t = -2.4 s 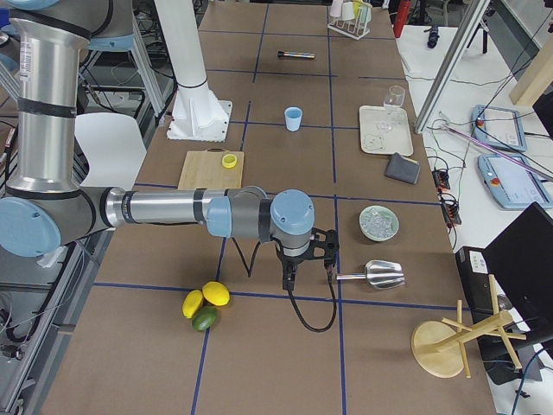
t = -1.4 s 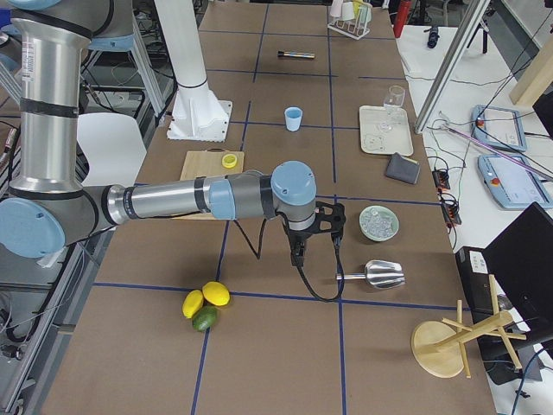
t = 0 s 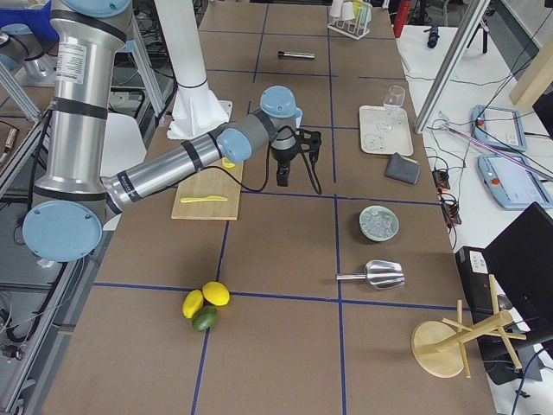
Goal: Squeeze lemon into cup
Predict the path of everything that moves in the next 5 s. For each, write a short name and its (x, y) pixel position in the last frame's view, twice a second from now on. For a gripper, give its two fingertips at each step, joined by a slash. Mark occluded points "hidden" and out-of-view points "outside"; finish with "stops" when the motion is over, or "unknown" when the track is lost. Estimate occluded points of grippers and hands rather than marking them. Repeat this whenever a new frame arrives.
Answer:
robot's right gripper: (281, 151)/(277, 174) (260, 142)/(256, 162) (235, 147)/(231, 165) (230, 150)/(227, 167) (227, 155)/(224, 171) (226, 154)/(223, 170) (228, 152)/(225, 168) (230, 153)/(227, 169) (231, 154)/(228, 169) (233, 157)/(231, 167) (236, 156)/(234, 164)

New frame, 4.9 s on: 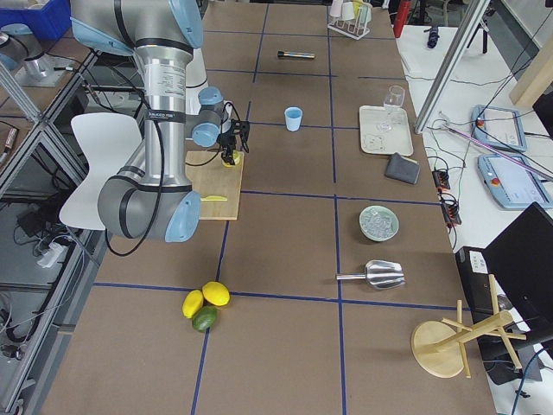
lemon slice: (233, 157) (243, 144) (253, 131) (268, 120) (288, 111) (309, 101) (301, 104) hidden hidden hidden hidden
robot's left gripper: outside outside outside outside outside outside outside outside outside outside (321, 4)/(317, 11)
robot's right gripper: (235, 156)/(233, 165) (236, 152)/(234, 158) (243, 141)/(241, 147) (271, 115)/(269, 120) (297, 103)/(295, 109) (308, 103)/(306, 108) (298, 105)/(297, 111) (294, 107)/(292, 113) (294, 103)/(291, 114) (300, 103)/(296, 116) (312, 118)/(311, 133)

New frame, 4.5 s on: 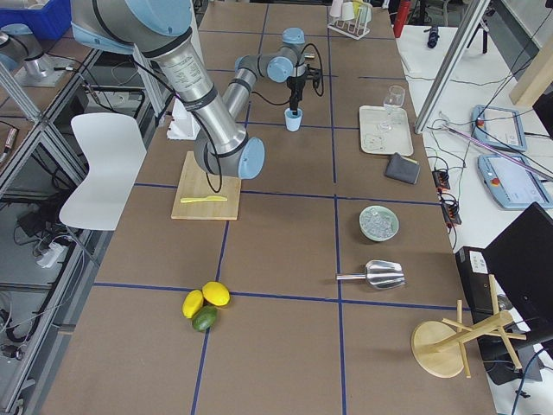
robot's left gripper: outside (321, 3)/(317, 10) (315, 22)/(311, 29) (306, 39)/(303, 47) (307, 45)/(305, 53) (307, 47)/(304, 56) (307, 49)/(305, 58) (307, 51)/(305, 59) (307, 52)/(305, 60) (306, 54)/(304, 60) (305, 57)/(305, 59)
robot's right gripper: (299, 102)/(295, 115) (312, 117)/(310, 132) (328, 143)/(331, 160) (339, 170)/(344, 191) (344, 199)/(350, 225) (342, 217)/(348, 242) stops

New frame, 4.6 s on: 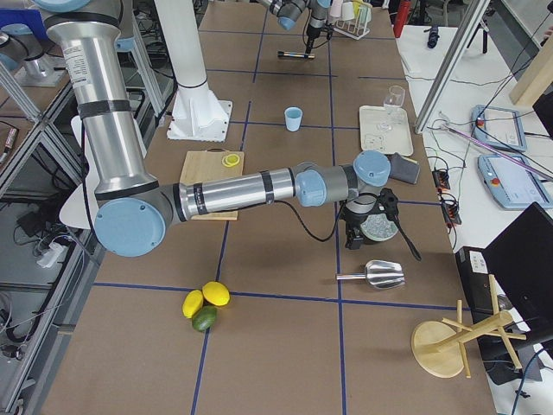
steel muddler with black tip: (296, 55) (301, 51) (305, 47) (312, 45) (327, 48) (329, 55) (326, 57) (322, 57) (314, 67) (308, 75) (304, 81)
robot's left gripper: (306, 55)/(304, 60) (305, 57)/(305, 59) (309, 51)/(308, 54) (327, 42)/(325, 45) (339, 42)/(339, 45) (340, 47)/(340, 51) (339, 44)/(338, 47) (331, 43)/(330, 45) (319, 53)/(317, 55) (313, 62)/(311, 65) (307, 68)/(305, 71)
robot's right gripper: (342, 220)/(348, 246) (343, 219)/(349, 245) (344, 220)/(350, 246) (346, 221)/(351, 248) (347, 222)/(352, 249) (345, 225)/(349, 252) (342, 229)/(346, 256) (342, 231)/(345, 259) (342, 233)/(345, 261) (340, 233)/(344, 261) (334, 233)/(337, 261)

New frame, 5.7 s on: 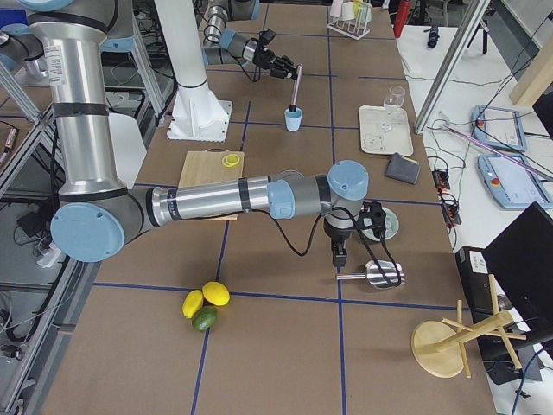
steel muddler with black tip: (296, 89) (296, 92) (296, 94) (296, 97) (296, 102) (296, 99) (303, 86) (312, 70) (322, 55) (325, 44) (325, 34)
robot's left gripper: (300, 76)/(298, 79) (300, 79)/(298, 82) (300, 81)/(298, 84) (300, 85)/(298, 88) (300, 91)/(298, 94) (300, 85)/(297, 88) (306, 72)/(303, 75) (317, 51)/(313, 53) (325, 42)/(321, 45) (331, 34)/(327, 37) (330, 26)/(326, 29)
robot's right gripper: (333, 233)/(336, 262) (334, 233)/(337, 261) (334, 231)/(338, 260) (335, 231)/(338, 260) (335, 231)/(338, 260) (335, 230)/(338, 259) (334, 232)/(337, 261) (333, 235)/(335, 264) (325, 244)/(327, 273) (314, 253)/(316, 283) (311, 256)/(313, 286)

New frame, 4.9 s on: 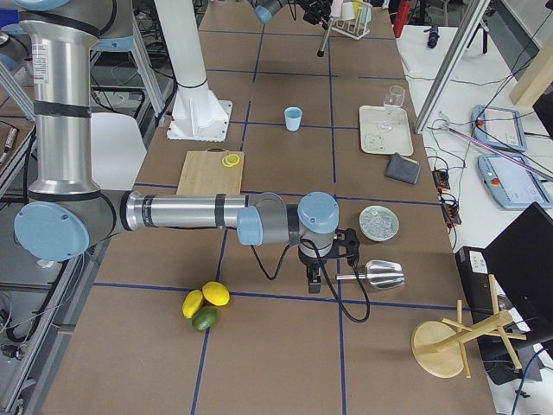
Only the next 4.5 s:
steel muddler with black tip: (327, 35) (318, 30) (311, 28) (309, 32) (307, 37) (304, 43) (301, 49) (297, 55) stops
robot's left gripper: (331, 28)/(327, 31) (321, 24)/(317, 26) (321, 23)/(318, 25) (321, 26)/(319, 28) (318, 34)/(317, 37) (311, 49)/(310, 52) (307, 55)/(306, 58) (307, 57)/(306, 60) (307, 54)/(306, 61) (315, 42)/(314, 52)

